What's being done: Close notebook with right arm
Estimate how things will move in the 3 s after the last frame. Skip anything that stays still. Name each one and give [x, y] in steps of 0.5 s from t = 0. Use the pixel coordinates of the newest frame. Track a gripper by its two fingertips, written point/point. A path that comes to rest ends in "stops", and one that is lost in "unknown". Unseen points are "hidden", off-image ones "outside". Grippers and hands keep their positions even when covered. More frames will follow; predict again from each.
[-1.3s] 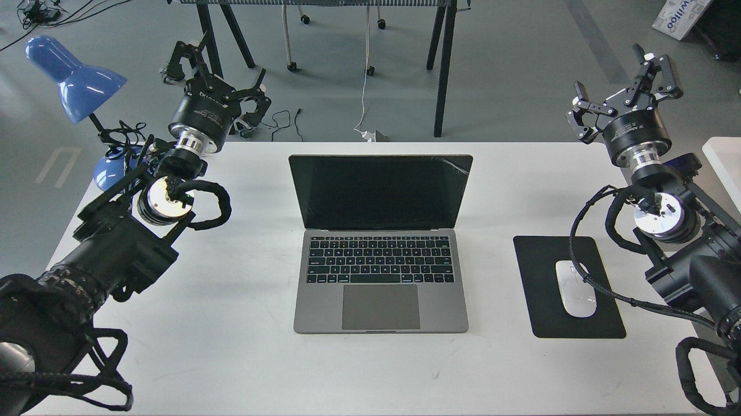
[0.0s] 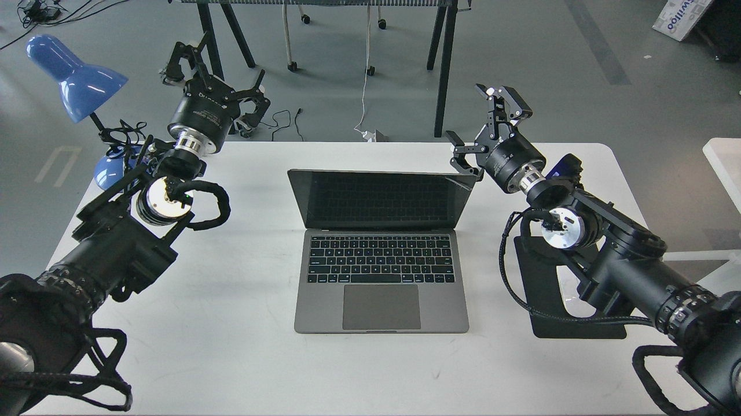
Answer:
grey laptop: [381, 251] [381, 261] [381, 272] [381, 280] stops
robot's right gripper: [478, 86]/[450, 128] [487, 120]/[463, 163] [461, 147]/[445, 191] [443, 187]/[439, 229] [437, 221]/[445, 257] [435, 230]/[444, 266] [438, 233]/[448, 269]

